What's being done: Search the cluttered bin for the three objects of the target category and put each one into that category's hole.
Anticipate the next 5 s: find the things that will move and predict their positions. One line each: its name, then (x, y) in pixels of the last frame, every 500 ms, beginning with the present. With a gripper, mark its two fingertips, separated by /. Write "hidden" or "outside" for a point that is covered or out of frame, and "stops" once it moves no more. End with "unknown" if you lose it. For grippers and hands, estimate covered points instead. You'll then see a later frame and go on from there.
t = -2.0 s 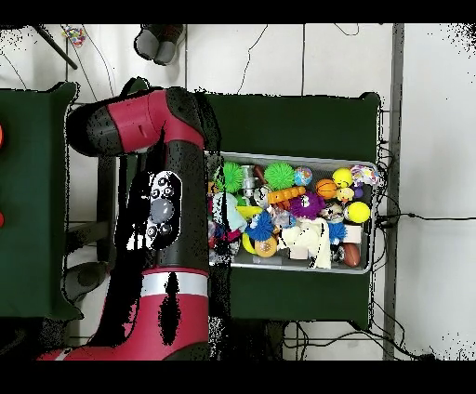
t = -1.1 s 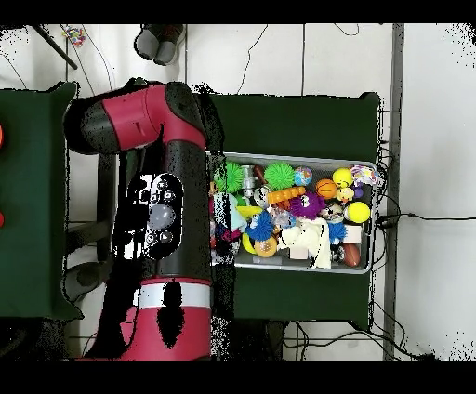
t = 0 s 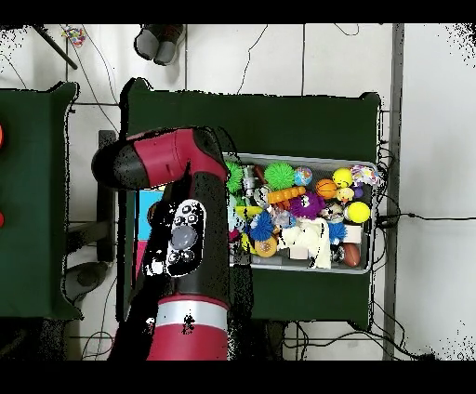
multicolored polka-dot cloth: hidden hidden (158, 165) (158, 166) (166, 167) (168, 167) (169, 169) (171, 169) (170, 169) hidden hidden
gripper: (189, 134)/(189, 134) (186, 154)/(186, 154) (172, 160)/(172, 160) (176, 161)/(176, 161) (204, 157)/(204, 157) (204, 156)/(204, 156) (206, 173)/(206, 173) (203, 185)/(203, 185) (209, 193)/(209, 193) (194, 171)/(194, 171) (169, 164)/(169, 164)

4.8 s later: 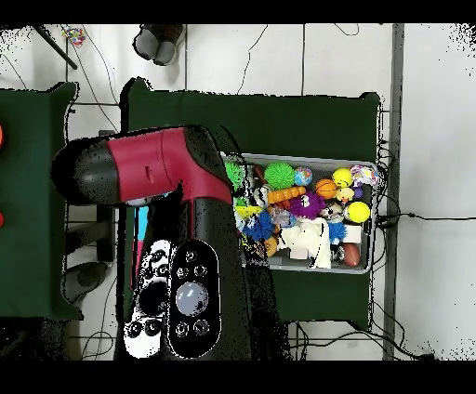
gripper: (180, 164)/(180, 164) (168, 168)/(168, 168) (167, 164)/(167, 164) (167, 164)/(167, 164) (168, 164)/(168, 164) (169, 165)/(169, 165) (178, 160)/(178, 160) (183, 165)/(183, 165) (178, 157)/(178, 157) (156, 150)/(156, 150) (149, 149)/(149, 149)

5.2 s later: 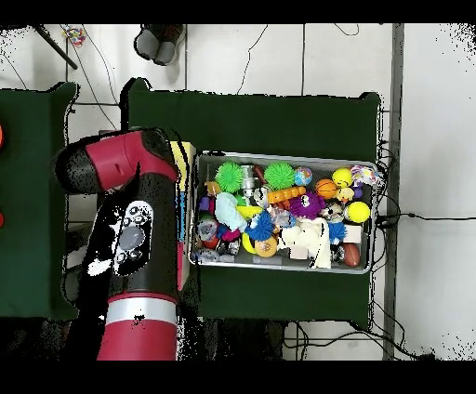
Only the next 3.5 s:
gripper: (154, 147)/(154, 147) (169, 145)/(169, 145) (167, 153)/(175, 154) (163, 160)/(178, 160) (163, 161)/(178, 162) (169, 161)/(177, 162) (175, 162)/(175, 162) (174, 164)/(174, 164)

